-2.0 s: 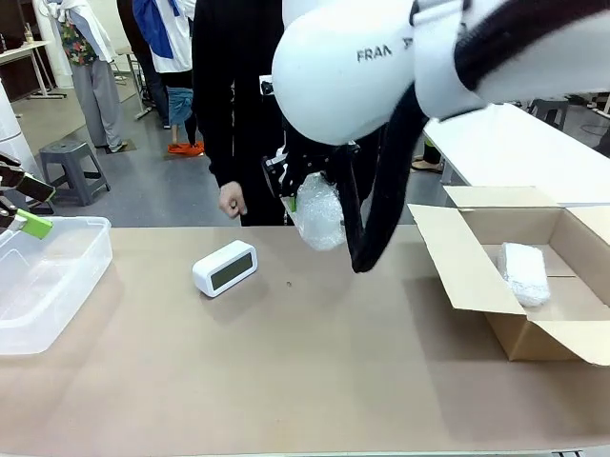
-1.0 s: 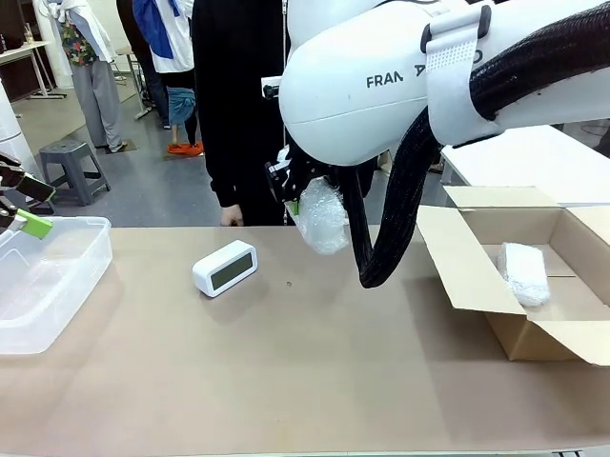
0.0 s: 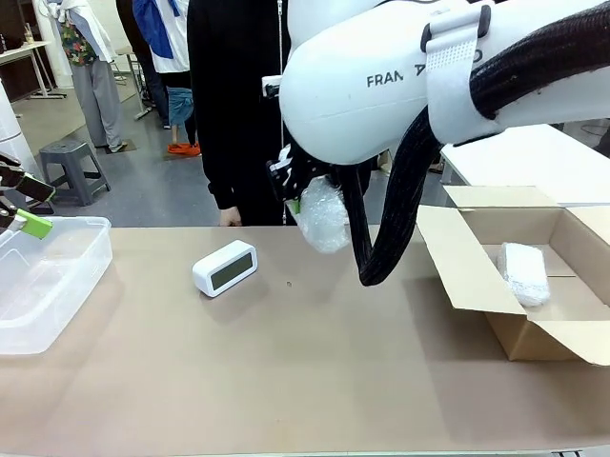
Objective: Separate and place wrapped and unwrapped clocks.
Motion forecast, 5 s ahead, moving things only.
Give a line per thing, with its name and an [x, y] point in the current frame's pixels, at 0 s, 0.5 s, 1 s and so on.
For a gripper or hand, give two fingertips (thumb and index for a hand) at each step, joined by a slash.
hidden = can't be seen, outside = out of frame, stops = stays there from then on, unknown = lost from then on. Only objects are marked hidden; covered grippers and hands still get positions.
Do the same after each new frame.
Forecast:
bubble-wrapped clock: [322, 215] [449, 154] [479, 190] [510, 226] [519, 244] [513, 250] [507, 246] [504, 245] stops
robot's right gripper: [327, 199]/[299, 206] [465, 146]/[435, 146] [551, 186]/[520, 182] [537, 223]/[510, 219] [532, 246]/[505, 243] [535, 245]/[495, 242] [542, 236]/[493, 232] [538, 230]/[489, 226] [538, 211]/[488, 205] [573, 186]/[514, 179] [570, 189]/[510, 183]

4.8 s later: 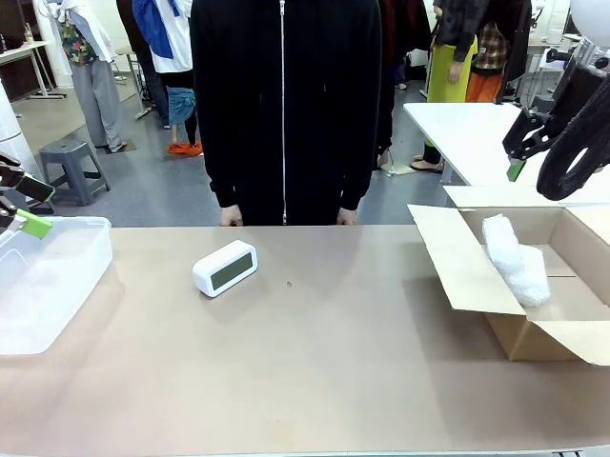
hand on the left: [240, 227]/[231, 231] [240, 227]/[231, 231] [241, 227]/[232, 231] [242, 227]/[232, 231] [242, 227]/[233, 231] [242, 227]/[233, 231] [242, 227]/[232, 231] [241, 227]/[231, 231] [240, 220]/[230, 225] [243, 188]/[228, 198] [265, 169]/[236, 196]
robot's right gripper: [575, 185]/[514, 178] [573, 186]/[512, 180] [574, 186]/[513, 179] [574, 186]/[513, 179] [574, 186]/[513, 179] [455, 181]/[415, 194] [369, 188]/[347, 216] [398, 188]/[386, 220] [405, 191]/[393, 223] stops

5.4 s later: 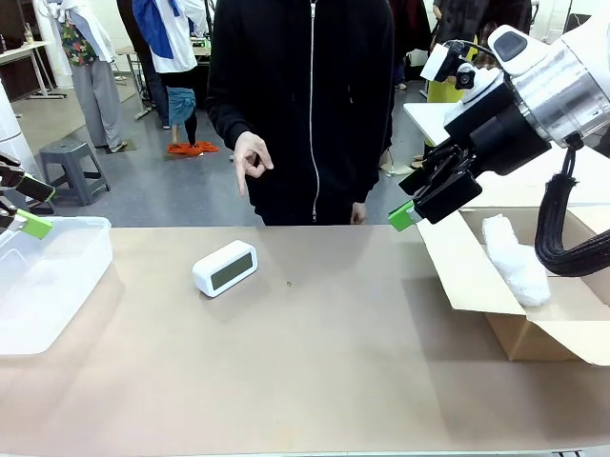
hand on the left: [272, 168]/[243, 196] [272, 161]/[242, 189] [265, 164]/[237, 193] [258, 167]/[232, 196] [256, 167]/[232, 198] [257, 168]/[234, 200] stops
hand on the right: [352, 223]/[358, 228] [356, 224]/[362, 229] [346, 226]/[353, 232] [339, 227]/[347, 233] stops
robot's left gripper: [49, 231]/[50, 198] [49, 231]/[50, 198] [51, 230]/[52, 197] [157, 214]/[156, 187] [219, 233]/[207, 213] [221, 244]/[205, 228] [226, 248]/[210, 232] [238, 254]/[219, 242] [239, 260]/[218, 247] [235, 265]/[215, 253] [232, 270]/[213, 258]

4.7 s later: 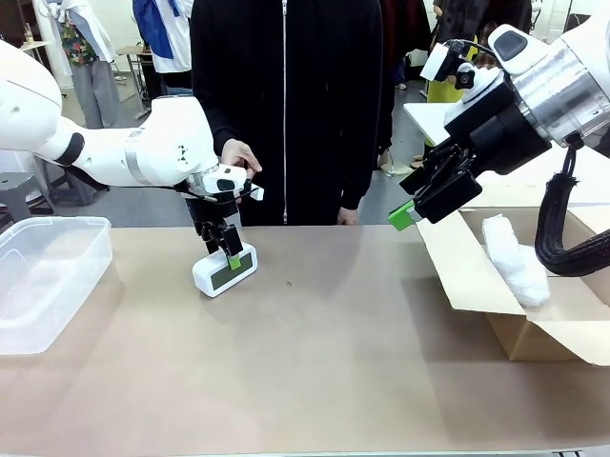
white digital clock: [225, 268] [225, 268] [224, 267] [223, 259] [205, 242] [181, 229] [162, 218] [162, 215] [162, 214] [143, 208] [105, 203]
hand on the left: [260, 170]/[238, 203] [260, 170]/[237, 203] [258, 169]/[236, 202] [256, 167]/[234, 199] [241, 191]/[230, 193] [239, 210]/[228, 213] [237, 225]/[227, 228] stops
robot's left gripper: [235, 267]/[214, 254] [230, 271]/[215, 262] [226, 268]/[223, 266] [229, 260]/[217, 254] [211, 242]/[199, 236] [173, 216]/[163, 205] [169, 221]/[159, 209] [169, 218]/[158, 207] [168, 218]/[158, 207] [169, 218]/[158, 207] [99, 195]/[84, 193]

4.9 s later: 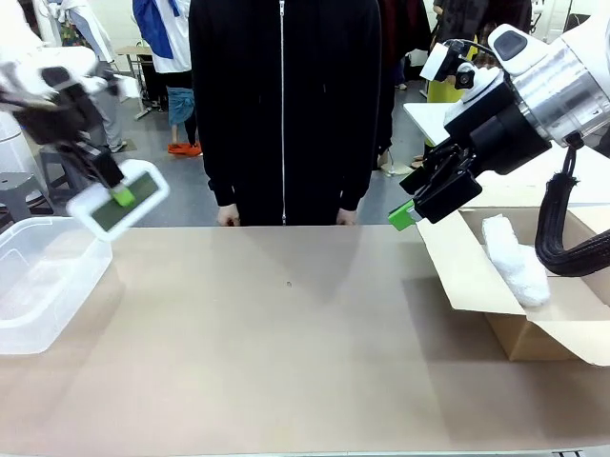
white digital clock: [118, 200] [51, 215] [47, 233] [48, 248] [48, 255] [48, 259] [48, 262] stops
robot's left gripper: [122, 201]/[109, 196] [43, 215]/[26, 218] [56, 241]/[37, 244] [55, 255]/[34, 256] [56, 264]/[36, 266] [61, 263]/[31, 267] [61, 261]/[23, 266] [22, 250]/outside outside outside outside

